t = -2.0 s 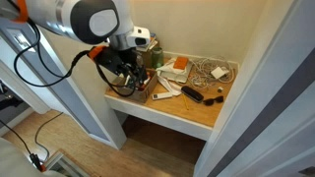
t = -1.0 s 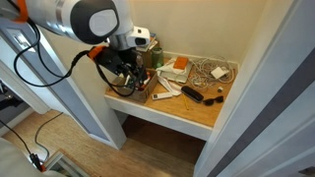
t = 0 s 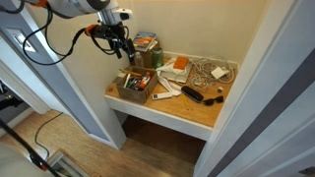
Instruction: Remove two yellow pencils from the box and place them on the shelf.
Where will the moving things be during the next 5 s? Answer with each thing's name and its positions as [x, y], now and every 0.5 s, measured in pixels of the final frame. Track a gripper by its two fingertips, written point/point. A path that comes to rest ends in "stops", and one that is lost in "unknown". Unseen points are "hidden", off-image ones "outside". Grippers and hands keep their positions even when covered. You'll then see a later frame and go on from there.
gripper: [132, 61]/[121, 58] [131, 57]/[121, 55] [132, 59]/[122, 57] [132, 58]/[122, 56] [129, 61]/[120, 58] [128, 67]/[121, 64] [127, 71]/[121, 68] [128, 72]/[122, 70] [127, 74]/[122, 73] [126, 76]/[124, 75] [125, 75]/[125, 75]

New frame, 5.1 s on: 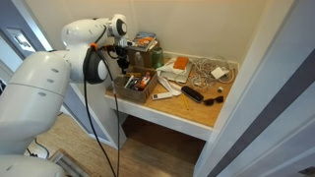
yellow pencil: [130, 74] [129, 68] [128, 63] [139, 59] [151, 61] [157, 65] [158, 67] [162, 72] [169, 80] [174, 90] [176, 93]
gripper: [125, 74]/[124, 74] [123, 71]/[123, 71] [121, 64]/[121, 63] [130, 60]/[129, 60] [144, 62]/[144, 62] [149, 71]/[149, 70] [149, 71]/[148, 71] [151, 75]/[150, 75] [161, 87]/[160, 87] [168, 98]/[167, 98] [169, 99]/[168, 99]

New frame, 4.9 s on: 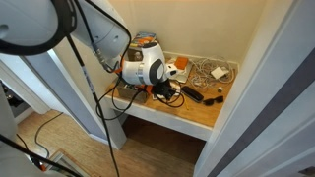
yellow pencil: [175, 93] [178, 94] [180, 97] [181, 99] stops
gripper: [169, 99]/[168, 99] [171, 101]/[169, 101] [176, 103]/[174, 103] [180, 104]/[179, 104] [184, 104]/[182, 104] [188, 101]/[181, 103] [183, 96]/[169, 97] [168, 88]/[155, 84] [156, 80]/[144, 73] [155, 80]/[144, 72] [144, 76]/[134, 67]

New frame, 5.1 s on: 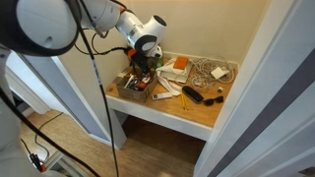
gripper: [141, 76]/[132, 66] [137, 78]/[127, 68] [134, 77]/[125, 69] [129, 77]/[123, 72] [127, 78]/[123, 74] [125, 78]/[124, 77] [124, 78]/[123, 77] [123, 73]/[121, 72] [122, 76]/[121, 75] [129, 76]/[128, 75] [135, 76]/[133, 75]

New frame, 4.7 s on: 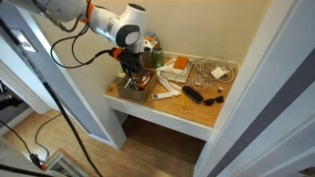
yellow pencil: [138, 76] [139, 73] [140, 69] [149, 65] [157, 69] [158, 71] [161, 73] [165, 74] [175, 77] [179, 80] [180, 83]
gripper: [132, 77]/[130, 76] [137, 74]/[135, 74] [142, 65]/[140, 65] [152, 56]/[150, 55] [165, 63]/[163, 62] [165, 64]/[164, 64] [167, 64]/[165, 63] [168, 62]/[167, 62] [177, 65]/[175, 65] [179, 68]/[177, 67] [178, 72]/[176, 71]

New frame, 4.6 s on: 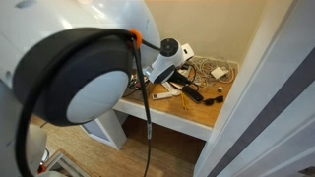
yellow pencil: [180, 81] [180, 84] [180, 87] [181, 90] [181, 93] [182, 96] [184, 99] stops
gripper: [179, 68]/[177, 68] [178, 72]/[176, 72] [178, 75]/[176, 75] [180, 80]/[179, 79] [179, 88]/[178, 88] [176, 94]/[175, 94] [179, 98]/[177, 98] [181, 100]/[179, 100] [185, 99]/[179, 98] [187, 90]/[173, 87] [179, 79]/[166, 75]

